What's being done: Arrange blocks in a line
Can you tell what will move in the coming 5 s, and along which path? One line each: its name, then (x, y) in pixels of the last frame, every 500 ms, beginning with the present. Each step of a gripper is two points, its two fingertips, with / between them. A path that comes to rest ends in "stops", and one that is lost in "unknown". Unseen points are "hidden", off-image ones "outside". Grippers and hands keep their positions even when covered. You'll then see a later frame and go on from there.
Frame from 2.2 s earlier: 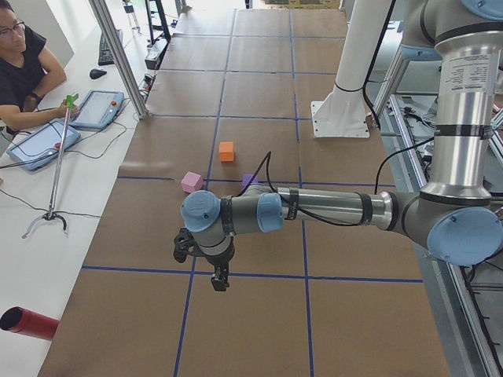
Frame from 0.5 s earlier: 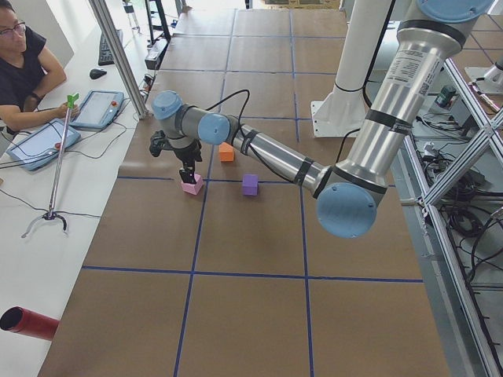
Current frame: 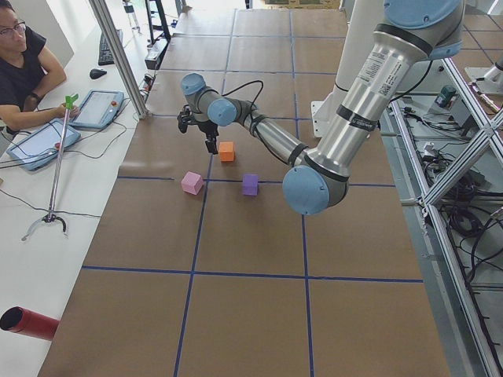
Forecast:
orange cube: (226, 152) (226, 152) (226, 152) (226, 152) (226, 152) (226, 152) (223, 146) (219, 146) (215, 163) (212, 179) (215, 180)
black robot gripper: (213, 154)/(215, 148) (217, 155)/(218, 149) (221, 156)/(222, 150) (224, 157)/(224, 150) (225, 157)/(226, 151) (226, 157)/(227, 151) (223, 151)/(224, 144) (219, 150)/(220, 144) (214, 168)/(215, 161) (210, 184)/(212, 177) (213, 185)/(215, 178)

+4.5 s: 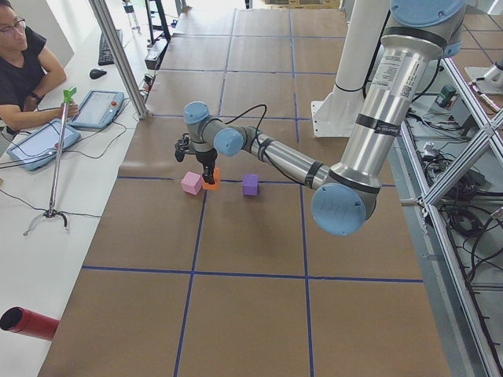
orange cube: (211, 179) (214, 180) (217, 181) (220, 183) stops
black robot gripper: (210, 184)/(211, 177) (213, 185)/(214, 178) (216, 186)/(217, 179) (218, 188)/(219, 181) (218, 191)/(220, 184) (215, 190)/(217, 183) (207, 189)/(209, 182) (191, 189)/(194, 182) (195, 232)/(199, 225) (199, 276)/(204, 269) (203, 303)/(208, 296)

